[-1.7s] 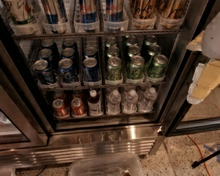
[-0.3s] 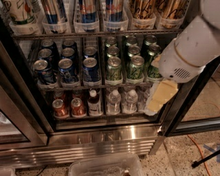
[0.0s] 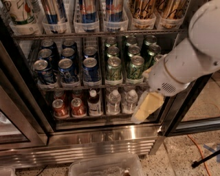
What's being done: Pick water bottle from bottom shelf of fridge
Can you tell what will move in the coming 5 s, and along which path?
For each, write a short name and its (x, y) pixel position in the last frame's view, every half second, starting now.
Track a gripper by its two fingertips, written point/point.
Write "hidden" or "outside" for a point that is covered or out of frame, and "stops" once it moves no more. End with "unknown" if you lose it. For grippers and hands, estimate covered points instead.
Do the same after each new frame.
robot gripper: (134, 122)/(143, 74) (120, 137)/(136, 90) (111, 139)/(132, 97) (104, 136)/(130, 99) (102, 136)/(128, 98) (101, 132)/(129, 98) (104, 128)/(137, 99) (109, 125)/(142, 98) (112, 125)/(146, 100) (113, 126)/(148, 103) (112, 126)/(148, 106)

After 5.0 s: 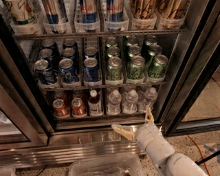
robot gripper: (112, 126)/(148, 106) (114, 127)/(149, 109) (115, 128)/(149, 111) (115, 128)/(148, 111) (115, 127)/(148, 112) (115, 125)/(148, 112) (115, 124)/(147, 113) (121, 119)/(140, 113) (119, 120)/(142, 112) (121, 118)/(139, 112) (121, 116)/(139, 109)

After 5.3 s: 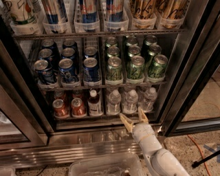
robot gripper: (120, 114)/(140, 108) (120, 111)/(139, 104) (120, 107)/(139, 100) (120, 103)/(138, 98) (120, 102)/(138, 97) (121, 100)/(138, 96) (122, 99)/(138, 96) stops

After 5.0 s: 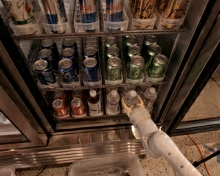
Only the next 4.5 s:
clear water bottle: (131, 101) (131, 101) (132, 101) (130, 102) (130, 102) (128, 103) (126, 105) (124, 108) (124, 110) (124, 111)
clear water bottle: (129, 93) (129, 94) (130, 94) (130, 95) (130, 95) (131, 96) (132, 101) stops
robot gripper: (122, 98)/(138, 95) (122, 98)/(138, 95) (122, 99)/(139, 95) (121, 101)/(137, 97) (121, 101)/(136, 96) (119, 105)/(133, 95) (117, 110)/(127, 95) (115, 114)/(123, 98) (113, 117)/(124, 100) (113, 119)/(126, 102)

